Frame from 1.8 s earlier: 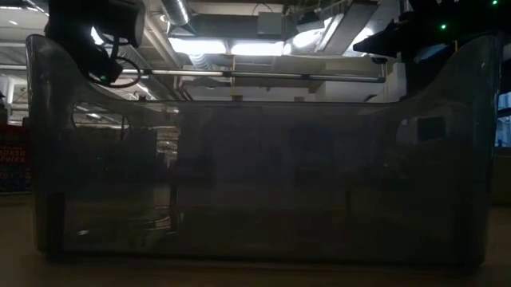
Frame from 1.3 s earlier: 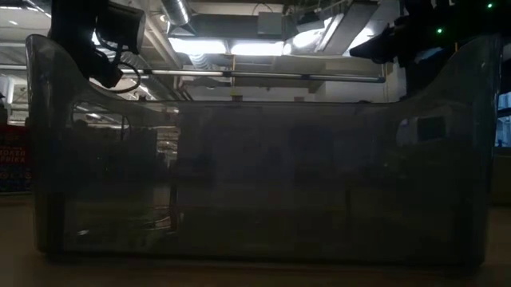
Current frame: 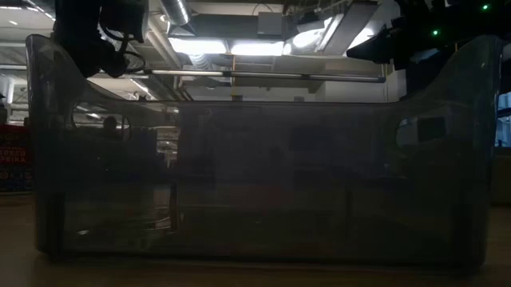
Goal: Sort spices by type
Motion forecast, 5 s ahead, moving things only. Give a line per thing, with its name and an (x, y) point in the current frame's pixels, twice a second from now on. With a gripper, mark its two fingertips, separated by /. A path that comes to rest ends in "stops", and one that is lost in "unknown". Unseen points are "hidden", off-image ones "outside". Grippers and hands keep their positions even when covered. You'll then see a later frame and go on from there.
small spice jar: hidden hidden hidden hidden hidden hidden hidden (166, 129) (199, 125) (220, 122) hidden
left gripper: (58, 122)/(69, 118) (52, 126)/(64, 123) (50, 129)/(62, 127) (51, 132)/(62, 130) (55, 136)/(66, 134) (78, 141)/(89, 140) (118, 133)/(128, 132) (159, 124)/(169, 124) (195, 114)/(205, 114) (221, 110)/(231, 109) (223, 135)/(234, 134)

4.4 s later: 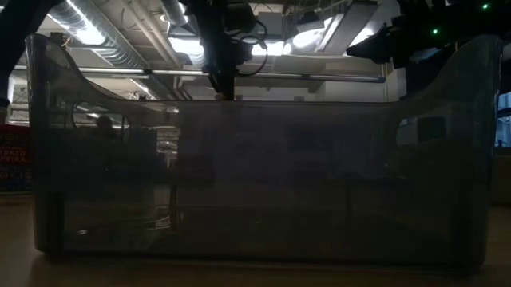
left gripper: (220, 107)/(231, 105) (223, 132)/(234, 131) (225, 157)/(237, 157) (225, 171)/(237, 171) (224, 182)/(236, 182) (222, 184)/(238, 184) (221, 171)/(239, 170) (218, 133)/(233, 131) (213, 85)/(224, 81) (197, 60)/(205, 53) (173, 55)/(181, 45)

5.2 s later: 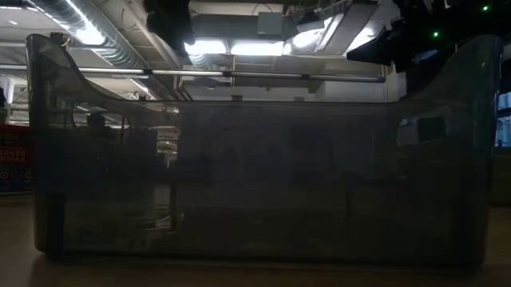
left gripper: (183, 57)/(192, 45) (228, 41)/(235, 30) (255, 31)/(261, 21) (253, 36)/(259, 27) (252, 43)/(257, 34) (252, 41)/(258, 33) (254, 37)/(260, 29) stops
right gripper: (347, 58)/(347, 54) (348, 46)/(349, 42) (347, 33)/(349, 28) (355, 24)/(359, 19) (374, 25)/(378, 20) outside outside outside outside outside outside

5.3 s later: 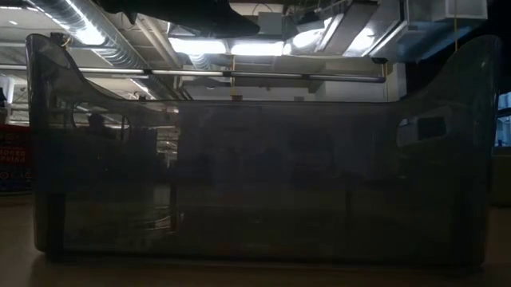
red spice tin: hidden hidden hidden hidden hidden hidden (493, 78) (436, 58) (385, 90) hidden hidden
right gripper: outside outside outside outside outside outside (487, 73)/(495, 62) (431, 55)/(438, 44) (384, 87)/(389, 77) (369, 132)/(375, 124) (364, 173)/(372, 168)

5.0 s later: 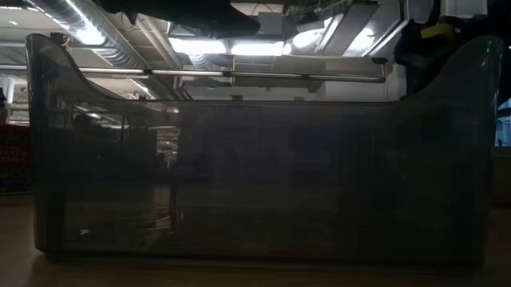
red spice tin: hidden hidden hidden hidden hidden hidden (388, 104) (426, 75) (442, 89) hidden hidden
right gripper: (364, 175)/(372, 171) (360, 148)/(368, 143) (352, 149)/(360, 145) (344, 153)/(353, 149) (350, 142)/(359, 137) (358, 129)/(366, 122) (383, 102)/(392, 93) (421, 74)/(431, 64) (434, 103)/(444, 95) (427, 147)/(438, 143) (418, 160)/(431, 158)

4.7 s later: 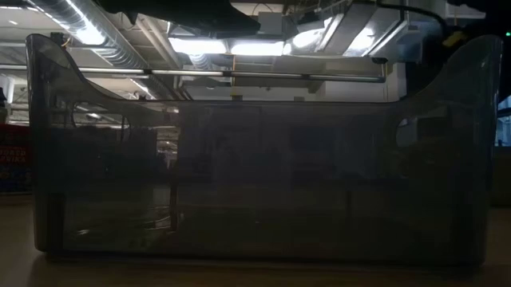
right gripper: (425, 154)/(437, 151) (415, 163)/(429, 161) (406, 171)/(421, 170) (414, 158)/(431, 155) (423, 165)/(440, 162) (425, 173)/(442, 172) (421, 169)/(438, 167) (416, 159)/(434, 156) (401, 120)/(418, 116) (364, 86)/(372, 86) (339, 83)/(343, 93)

